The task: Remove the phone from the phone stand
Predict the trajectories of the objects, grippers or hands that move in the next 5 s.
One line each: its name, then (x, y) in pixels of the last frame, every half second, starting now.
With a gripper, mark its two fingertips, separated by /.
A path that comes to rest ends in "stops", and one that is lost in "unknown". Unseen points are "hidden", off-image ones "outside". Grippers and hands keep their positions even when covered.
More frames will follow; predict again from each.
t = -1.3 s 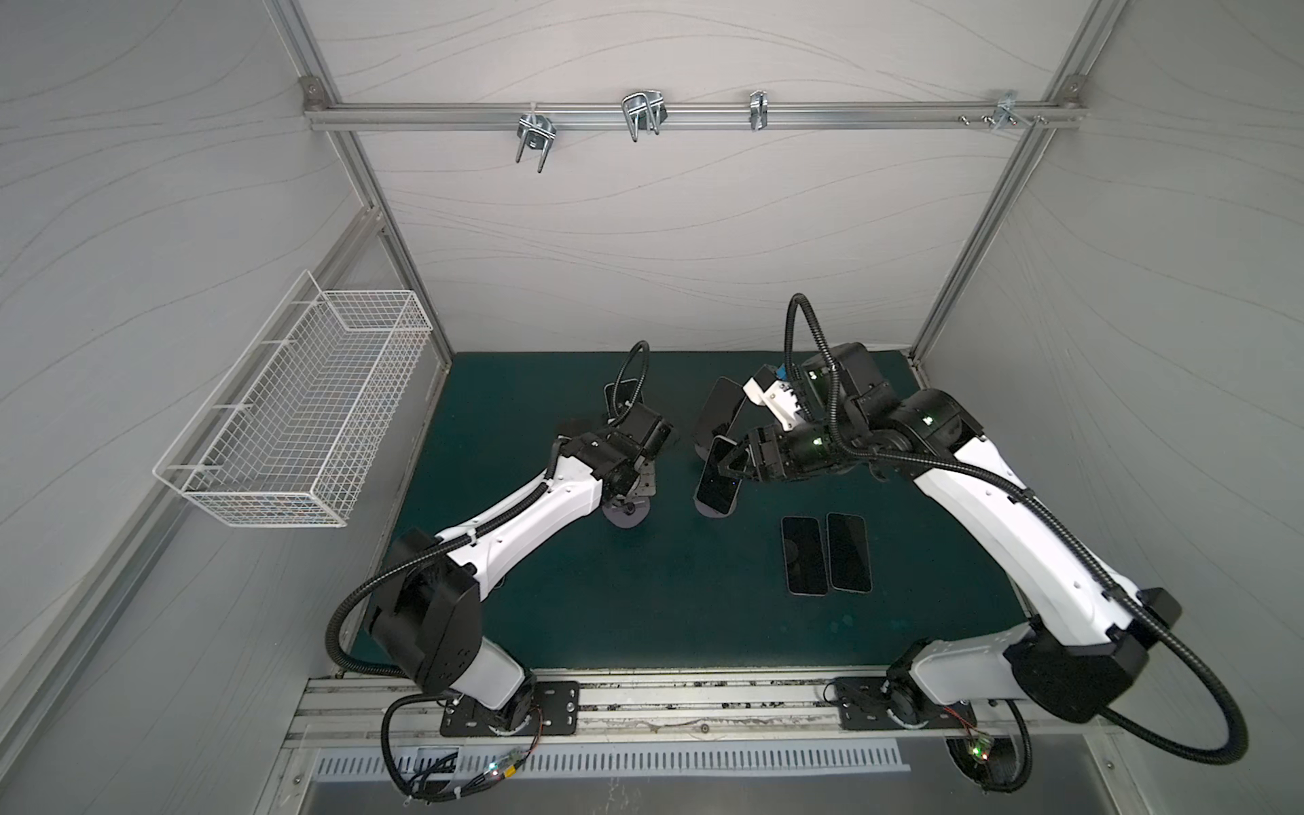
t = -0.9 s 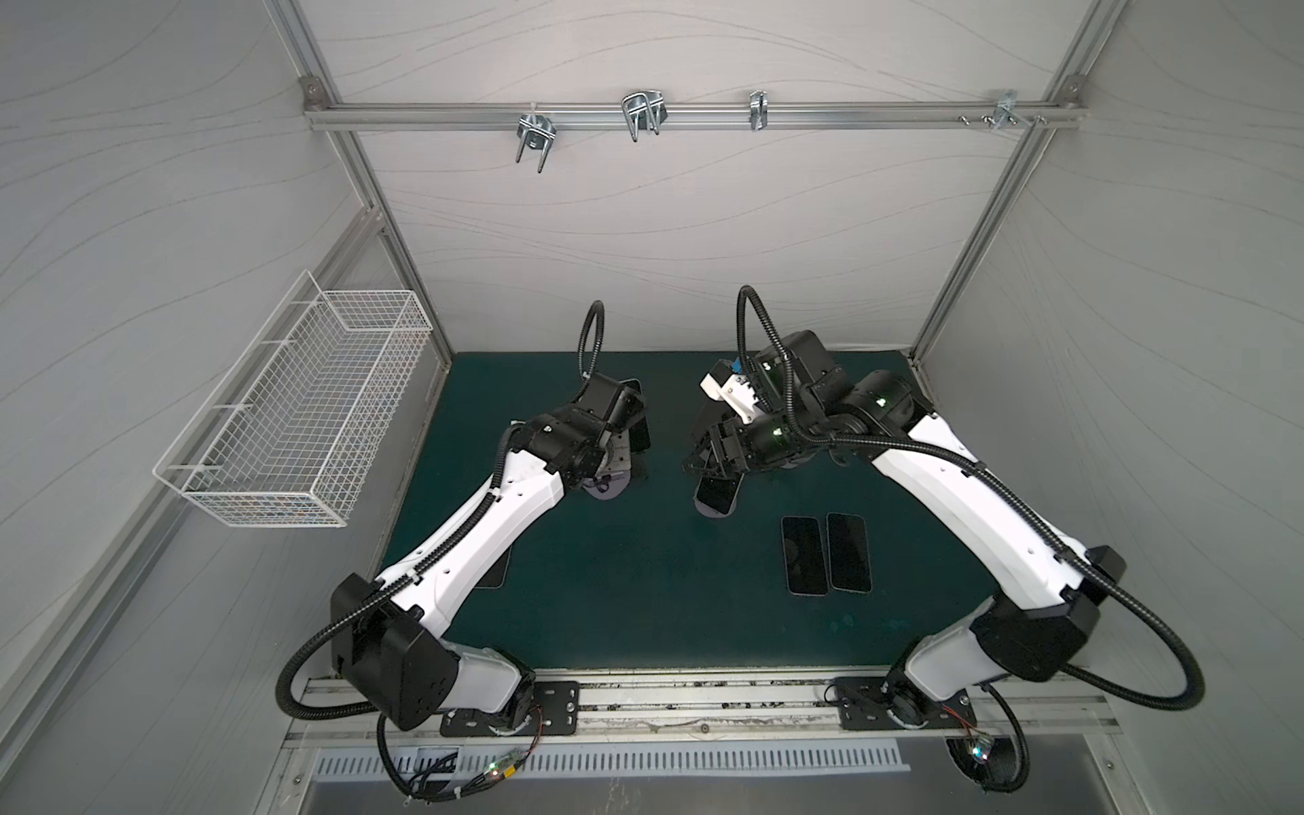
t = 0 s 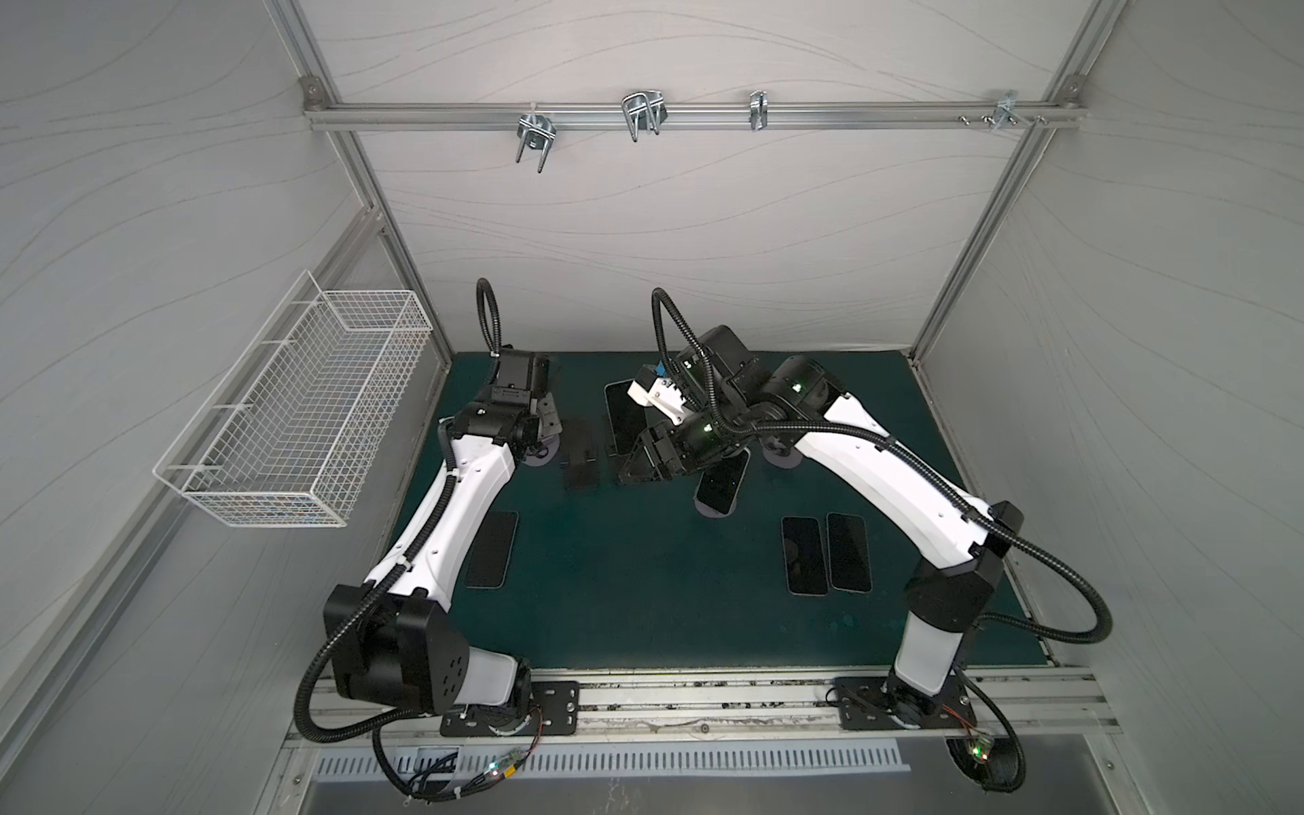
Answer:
purple phone stand: (542, 432) (538, 442) (534, 452) (530, 463) (531, 464) (530, 463) (530, 463) (530, 463) (530, 463) hidden (530, 463)
left gripper: (536, 405)/(544, 407) (531, 418)/(539, 419) (526, 430)/(534, 431) (522, 442)/(530, 442) (522, 444)/(534, 444) (512, 440)/(542, 440) (506, 428)/(542, 427) (507, 428)/(547, 426) (538, 448)/(574, 448) (584, 459)/(614, 466) (647, 468)/(666, 486)
right gripper: (619, 460)/(640, 483) (617, 458)/(637, 481) (614, 456)/(634, 479) (611, 454)/(632, 477) (617, 452)/(638, 475) (619, 451)/(639, 474) (628, 445)/(647, 469) (645, 442)/(664, 466) (670, 459)/(693, 482) (701, 465)/(723, 490) (744, 451)/(762, 479)

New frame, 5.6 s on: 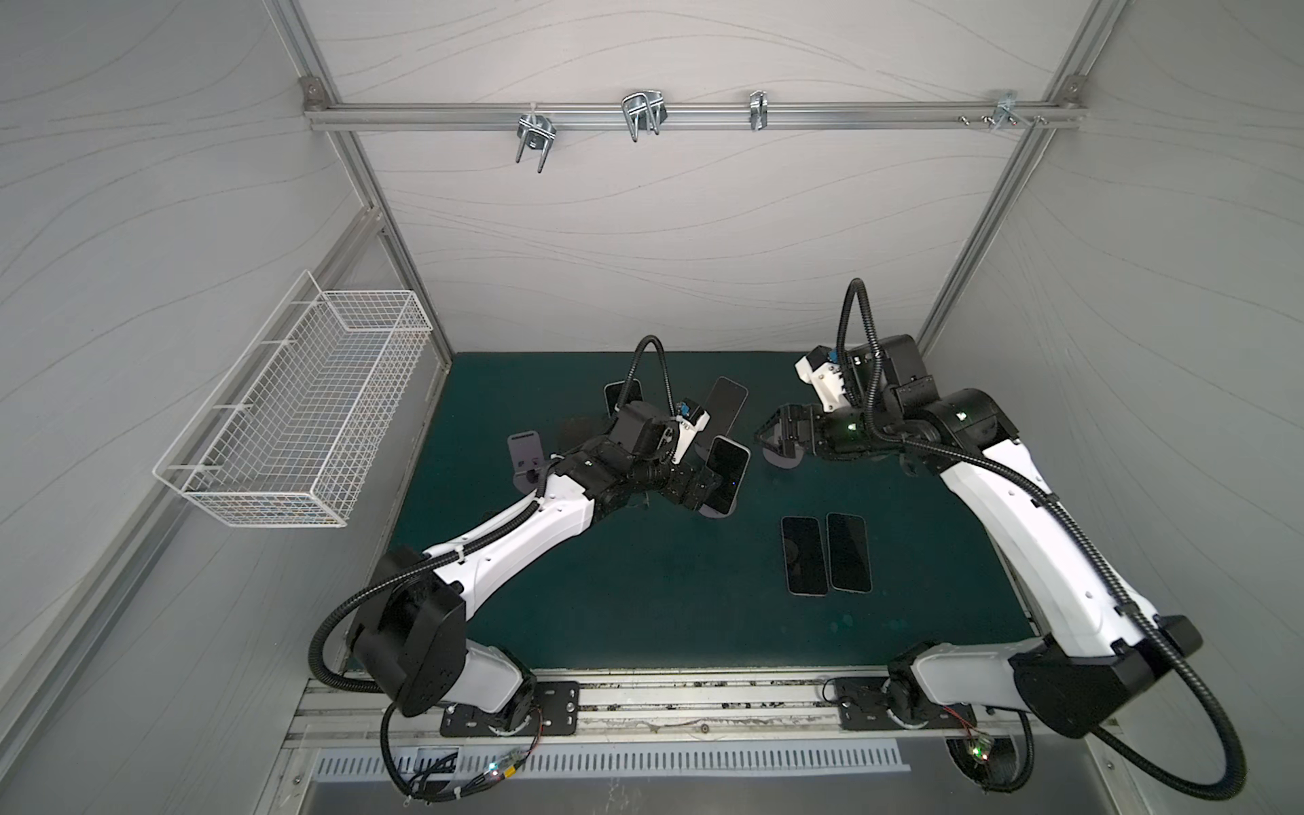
black phone with light rim: (721, 475) (721, 475) (721, 475) (721, 475) (721, 475) (721, 475) (721, 475) (721, 475) (723, 477) (719, 471) (692, 467)
left gripper: (703, 471)/(713, 495) (711, 465)/(727, 491) (711, 463)/(733, 489) (710, 466)/(737, 488) (709, 469)/(739, 487) (707, 470)/(738, 485) (707, 471)/(738, 485) (707, 471)/(738, 485) (709, 473)/(740, 485) (705, 467)/(736, 479) (676, 467)/(708, 477)
right gripper: (758, 430)/(774, 456) (758, 430)/(774, 456) (762, 428)/(778, 454) (761, 431)/(777, 458) (760, 434)/(776, 460) (760, 434)/(776, 460) (760, 434)/(776, 460) (760, 434)/(776, 460) (760, 434)/(776, 460) (758, 434)/(774, 460) (735, 444)/(753, 469)

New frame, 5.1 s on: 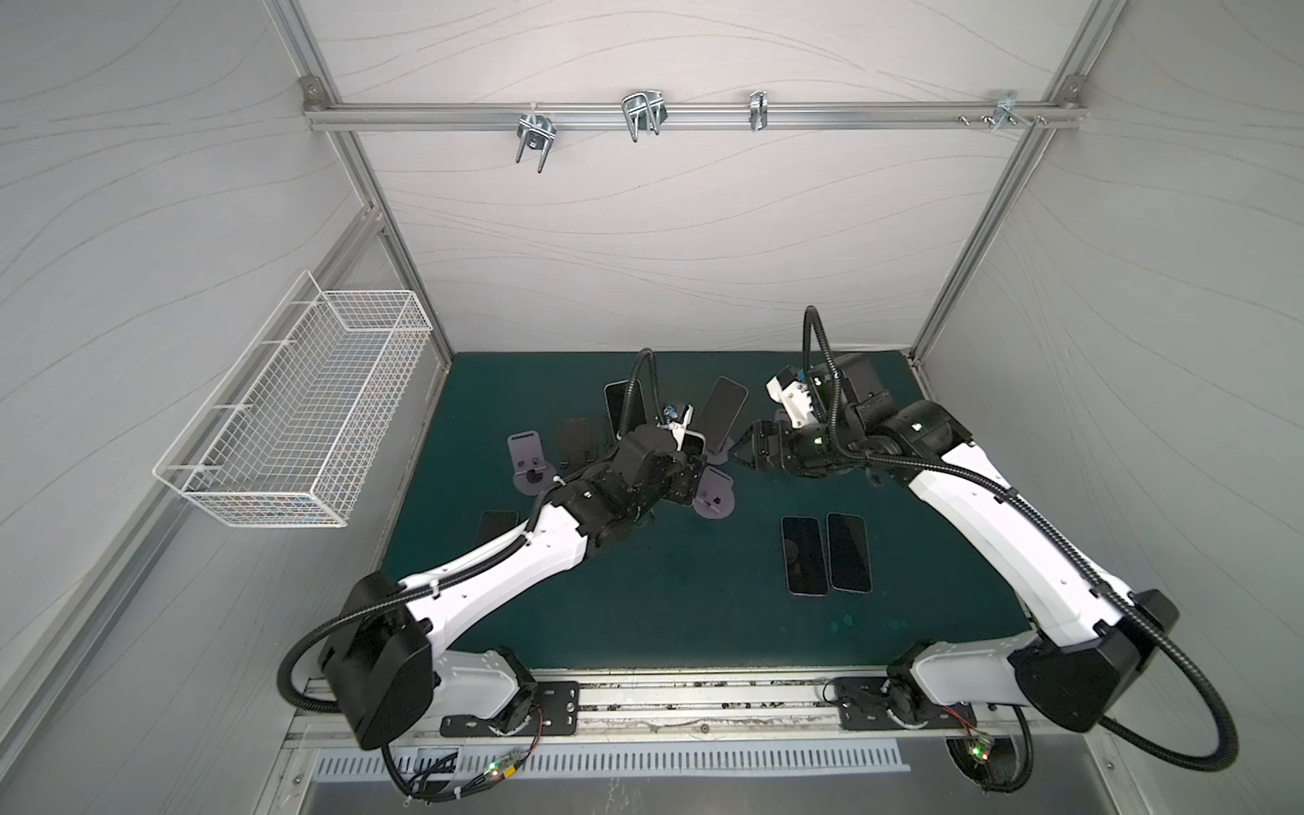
black phone with light rim: (685, 467) (614, 519) (573, 531) (553, 539) (545, 548) (536, 550) stops
left gripper: (668, 467)/(701, 477) (596, 518)/(632, 522) (554, 524)/(593, 525) (534, 527)/(575, 527) (525, 534)/(568, 534) (515, 534)/(558, 536) (513, 534)/(558, 536) (512, 533)/(561, 535) (510, 532)/(563, 534) (509, 528)/(564, 530) (514, 502)/(564, 502)
right gripper: (729, 446)/(748, 471) (691, 459)/(714, 481) (680, 465)/(705, 486) (681, 467)/(707, 487) (685, 466)/(711, 487) (689, 463)/(715, 483) stops

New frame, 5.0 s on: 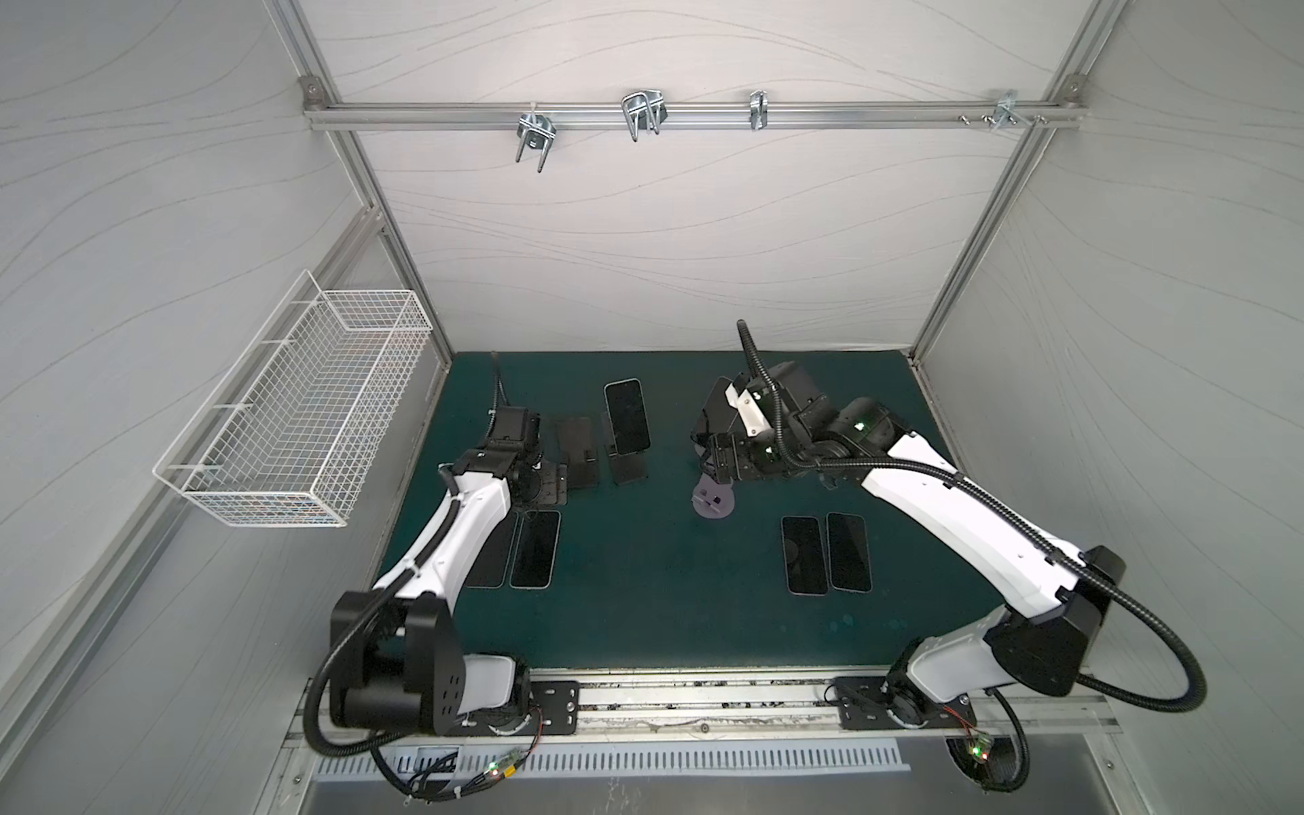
left gripper: (511, 501)/(562, 501) (546, 518)/(591, 520) (595, 546)/(621, 509) (607, 585)/(638, 544) (611, 599)/(642, 558) (617, 613)/(650, 573) (617, 611)/(649, 570) (616, 609)/(649, 568) (615, 607)/(648, 566) (611, 603)/(644, 562) (612, 597)/(643, 557)
right gripper: (697, 463)/(725, 483) (695, 469)/(725, 483) (691, 483)/(723, 491) (689, 483)/(727, 491) (691, 475)/(733, 487) (697, 473)/(729, 483) (701, 473)/(726, 481) (705, 473)/(723, 479) (709, 473)/(719, 477) (715, 471)/(725, 475) (733, 465)/(743, 469)

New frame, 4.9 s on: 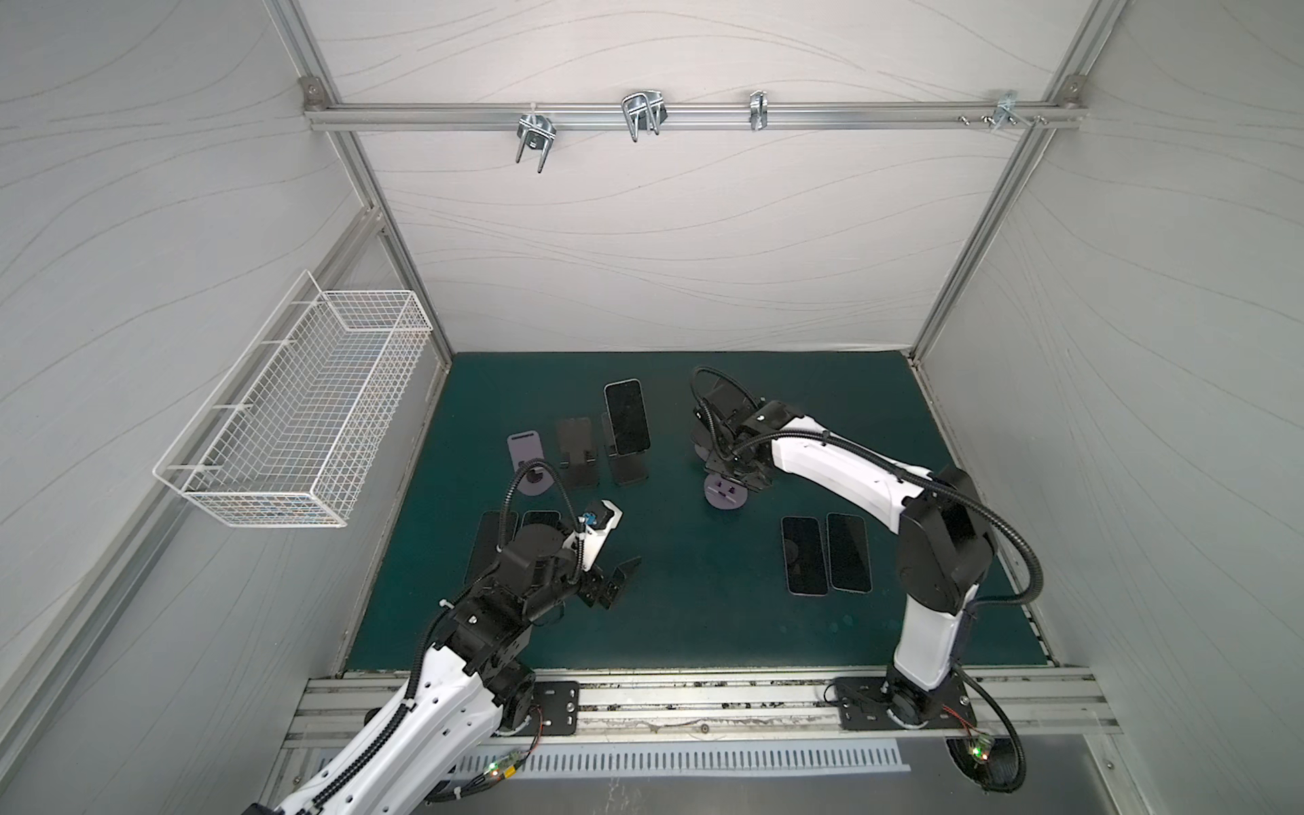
purple phone stand: (727, 483) (750, 477) (815, 460) (849, 452) (848, 450) (840, 452) (834, 449) stops
left gripper: (609, 601)/(640, 560) (623, 581)/(654, 544) (664, 542)/(693, 507) (679, 517)/(703, 484) (681, 502)/(702, 471) (676, 498)/(696, 469) (668, 503)/(687, 476) (662, 508)/(682, 479) (671, 495)/(687, 468) (689, 472)/(696, 446) (710, 450)/(704, 424)
right gripper: (727, 467)/(738, 471) (754, 458)/(764, 463) (821, 440)/(831, 444) (853, 432)/(864, 436) (852, 430)/(862, 434) (842, 432)/(852, 436) (834, 426)/(849, 432) (825, 422)/(854, 434) (824, 411)/(852, 428) (820, 403)/(840, 424) (785, 421)/(802, 445)

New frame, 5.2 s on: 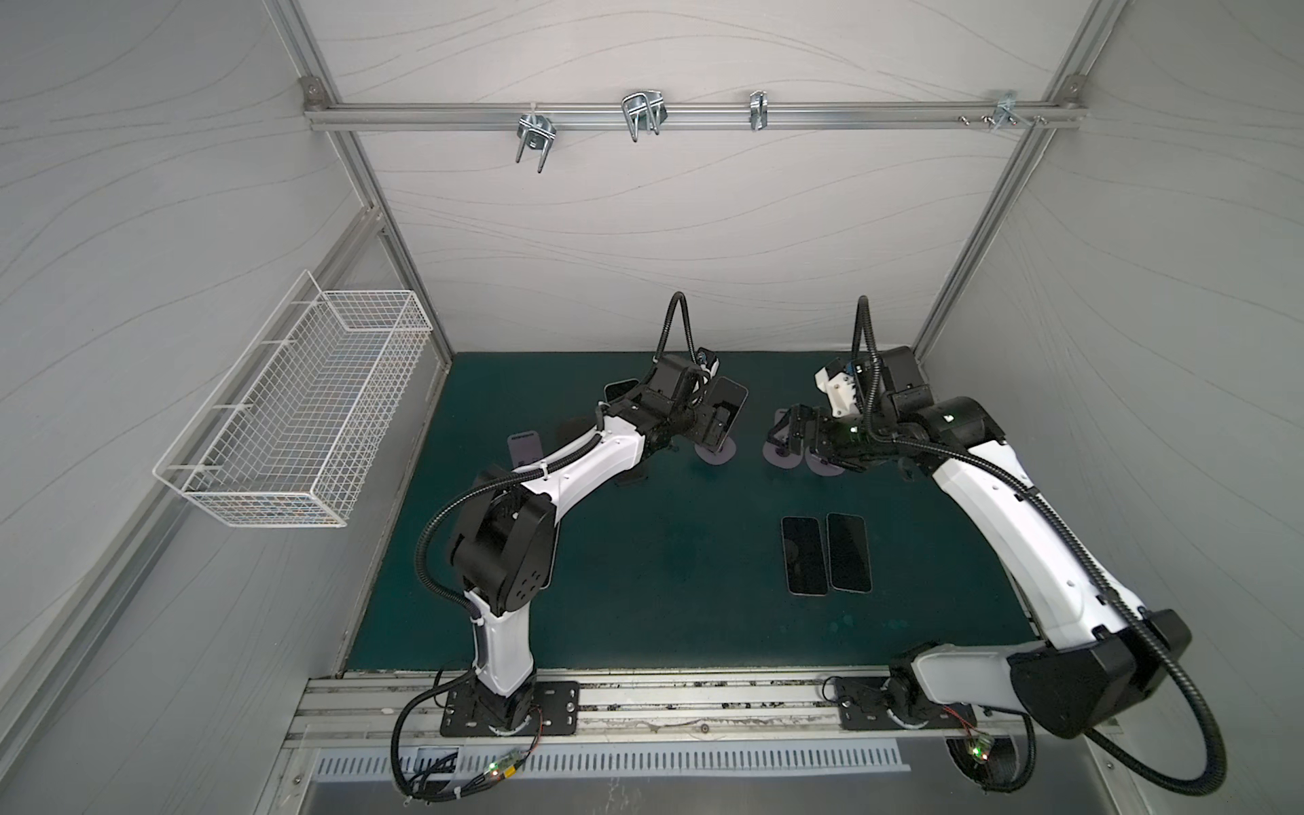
dark grey phone: (719, 414) (719, 414) (719, 414) (719, 414) (719, 414) (719, 414) (719, 414) (719, 414) (719, 413) (721, 402) (717, 383)
left gripper: (719, 440)/(707, 414) (729, 429)/(709, 409) (736, 423)/(708, 406) (736, 425)/(705, 409) (736, 426)/(705, 410) (736, 426)/(705, 411) (736, 426)/(705, 412) (736, 426)/(705, 412) (736, 425)/(705, 411) (737, 412)/(707, 398) (731, 395)/(701, 381)

